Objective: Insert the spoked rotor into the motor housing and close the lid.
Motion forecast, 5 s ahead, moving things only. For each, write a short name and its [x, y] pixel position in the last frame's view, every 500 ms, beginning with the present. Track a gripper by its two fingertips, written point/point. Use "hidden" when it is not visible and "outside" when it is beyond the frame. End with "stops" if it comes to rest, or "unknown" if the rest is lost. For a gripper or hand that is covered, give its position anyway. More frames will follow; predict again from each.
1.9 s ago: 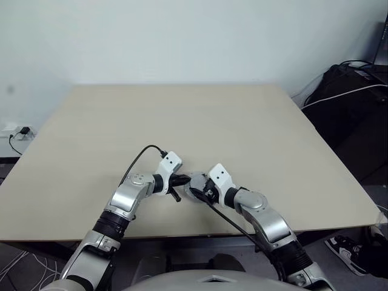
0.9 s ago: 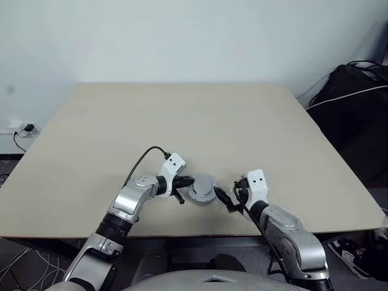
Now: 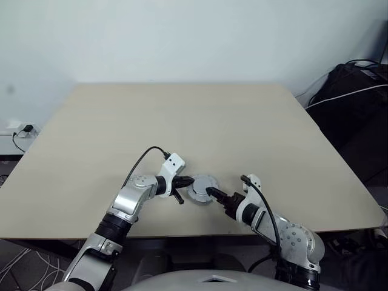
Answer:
gray round motor housing: [202, 190] [200, 190] [196, 190] [188, 190] [187, 190] [189, 189] [189, 189] [189, 189] [188, 189] stops
gray round lid: [202, 187] [200, 187] [196, 187] [188, 187] [187, 187] [189, 186] [189, 186] [189, 186] [188, 186] [186, 185] [185, 184]
left gripper: [190, 179]/[195, 180] [189, 179]/[193, 180] [186, 177]/[191, 178] [183, 174]/[188, 175] [185, 173]/[189, 174] [190, 175]/[194, 176] [192, 176]/[196, 177] [192, 176]/[196, 178] [190, 176]/[195, 177] [189, 173]/[193, 175] [188, 172]/[192, 173]
right gripper: [206, 189]/[211, 193] [202, 183]/[207, 189] [199, 185]/[203, 191] [194, 196]/[202, 205] [194, 194]/[200, 203] [192, 190]/[198, 197] [191, 186]/[195, 193] [189, 185]/[194, 191] [190, 185]/[195, 191] [193, 185]/[197, 191] [195, 185]/[199, 191]

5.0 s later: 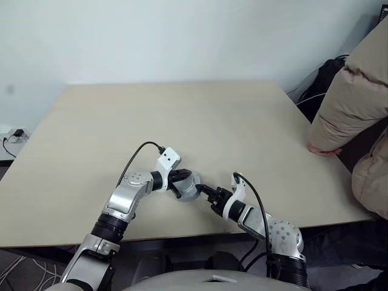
gray round motor housing: [186, 187] [184, 188] [182, 189] [184, 188] [184, 187] [184, 187] [188, 183] [195, 177] [187, 174] [180, 171] [174, 169]
gray round lid: [185, 184] [184, 185] [182, 186] [184, 185] [183, 184] [183, 183] [187, 179] [193, 173] [186, 170] [178, 166] [173, 166]
left gripper: [188, 172]/[192, 173] [188, 173]/[192, 174] [187, 173]/[192, 175] [187, 174]/[192, 175] [186, 172]/[190, 173] [185, 172]/[189, 173] [172, 165]/[175, 164] [159, 164]/[161, 162] [161, 171]/[161, 164] [163, 177]/[161, 167] [166, 182]/[163, 169]
right gripper: [195, 185]/[199, 191] [188, 187]/[193, 194] [181, 189]/[187, 197] [187, 185]/[192, 192] [193, 186]/[198, 193] [193, 186]/[198, 193] [198, 182]/[201, 189] [203, 176]/[206, 184] [197, 173]/[200, 180] [190, 169]/[194, 177] [185, 168]/[189, 177]

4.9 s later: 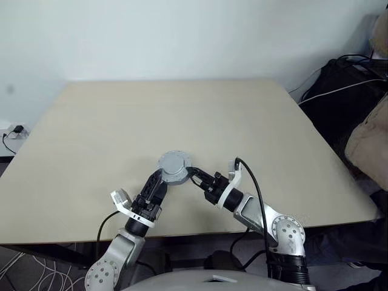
gray round motor housing: [175, 169] [172, 173] [170, 177] [163, 174] [145, 161] [136, 150] [138, 148] [140, 149] [139, 153] stops
gray round lid: [173, 165] [171, 170] [170, 173] [162, 170] [145, 157] [136, 147] [138, 145] [140, 146] [139, 149] stops
left gripper: [166, 182]/[162, 169] [166, 182]/[165, 170] [166, 182]/[166, 170] [159, 178]/[159, 168] [142, 163]/[142, 155] [134, 151]/[133, 143] [137, 148]/[137, 140] [138, 151]/[139, 144] [137, 162]/[140, 154] [135, 175]/[144, 168] [139, 185]/[162, 189]
right gripper: [186, 167]/[190, 176] [184, 172]/[188, 180] [182, 175]/[187, 184] [185, 167]/[190, 176] [190, 170]/[202, 171] [198, 178]/[217, 169] [203, 180]/[224, 169] [205, 181]/[226, 171] [204, 181]/[225, 172] [203, 181]/[224, 173] [209, 182]/[231, 172]

